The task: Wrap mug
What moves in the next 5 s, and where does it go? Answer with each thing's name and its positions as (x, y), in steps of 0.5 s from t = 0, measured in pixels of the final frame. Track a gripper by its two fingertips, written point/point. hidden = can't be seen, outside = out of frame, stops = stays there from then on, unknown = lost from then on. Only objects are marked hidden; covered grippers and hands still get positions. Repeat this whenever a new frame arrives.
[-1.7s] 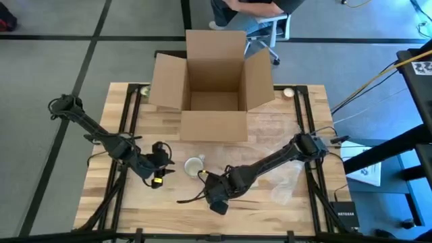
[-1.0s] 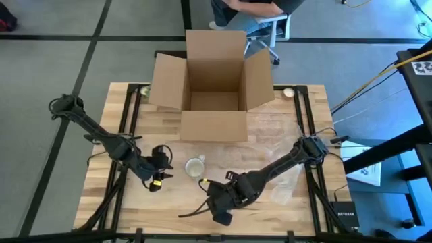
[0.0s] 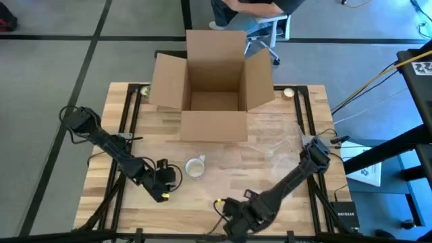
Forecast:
bubble wrap sheet: (204, 177) (204, 177) (204, 177) (204, 177) (204, 177) (203, 177) (203, 176) (200, 176) (189, 175) stops
left gripper: (173, 189)/(175, 185) (173, 189)/(175, 185) (172, 189)/(174, 185) (171, 189)/(173, 185) (170, 188)/(172, 186) (174, 184)/(175, 180) (179, 178)/(180, 174) (184, 173)/(184, 169) (191, 174)/(191, 169) (191, 176)/(191, 169) (198, 173)/(198, 166)
right gripper: (236, 206)/(238, 209) (262, 204)/(264, 207) (274, 200)/(277, 204) (265, 193)/(269, 199) (256, 185)/(261, 194) (249, 182)/(253, 190) (241, 181)/(244, 186) (230, 177)/(231, 180) (200, 165)/(200, 168) (202, 168)/(202, 170) (203, 169)/(203, 172)

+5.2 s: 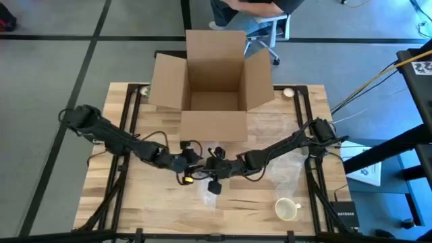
bubble wrap sheet: (191, 177) (191, 178) (191, 179) (190, 180) (190, 181) (190, 183) stops
right gripper: (203, 169)/(203, 172) (202, 169)/(202, 173) (200, 168)/(200, 174) (199, 167)/(198, 175) (196, 169)/(196, 177) (194, 170)/(194, 176) (196, 169)/(195, 175) (204, 164)/(202, 172) (203, 165)/(202, 172) (200, 166)/(199, 172) (202, 171)/(201, 175)

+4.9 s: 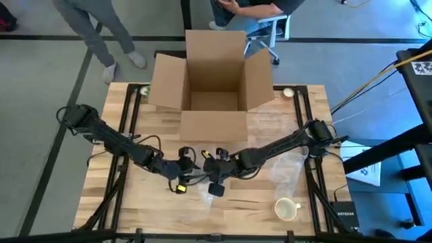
left gripper: (201, 178)/(200, 168) (199, 163)/(198, 155) (203, 170)/(202, 163) (203, 178)/(204, 171) (204, 180)/(204, 173) (201, 181)/(202, 174) (202, 179)/(203, 173) (204, 176)/(204, 171) stops

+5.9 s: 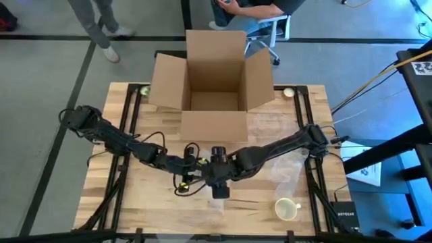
left gripper: (205, 177)/(205, 170) (205, 177)/(205, 170) (205, 177)/(205, 170) (205, 177)/(205, 170) (205, 177)/(205, 170) (200, 168)/(200, 162) (199, 157)/(197, 151) (204, 171)/(203, 165) (205, 174)/(204, 169) (205, 174)/(205, 169) (194, 181)/(195, 175)

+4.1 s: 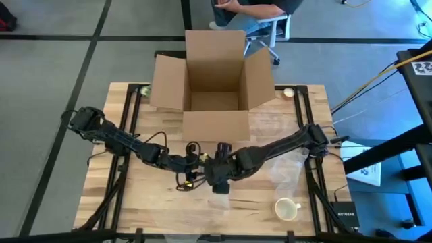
left gripper: (205, 174)/(205, 169) (205, 174)/(205, 169) (192, 183)/(192, 177) (178, 192)/(180, 184) (169, 198)/(172, 189) (168, 194)/(170, 186) (164, 195)/(167, 188) (163, 194)/(166, 189) (165, 190)/(166, 188) (182, 182)/(183, 179) (200, 173)/(200, 170)

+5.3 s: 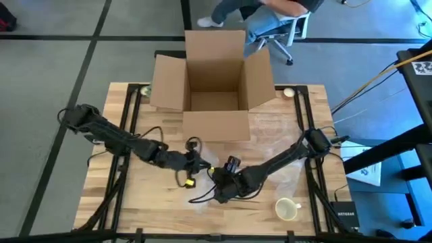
left gripper: (211, 167)/(211, 165) (217, 173)/(217, 169) (217, 175)/(217, 172) (212, 174)/(212, 169) (198, 174)/(198, 166) (191, 174)/(190, 166) (203, 173)/(203, 165) (206, 174)/(206, 168) (208, 176)/(208, 171) (205, 177)/(205, 171) (203, 177)/(203, 171)
right gripper: (212, 178)/(215, 184) (211, 175)/(214, 185) (205, 175)/(207, 183) (204, 177)/(205, 181) (203, 177)/(204, 180) (203, 177)/(204, 180) (204, 176)/(204, 180) (206, 175)/(207, 182) (208, 177)/(210, 185) (205, 176)/(206, 183) (203, 174)/(203, 182)

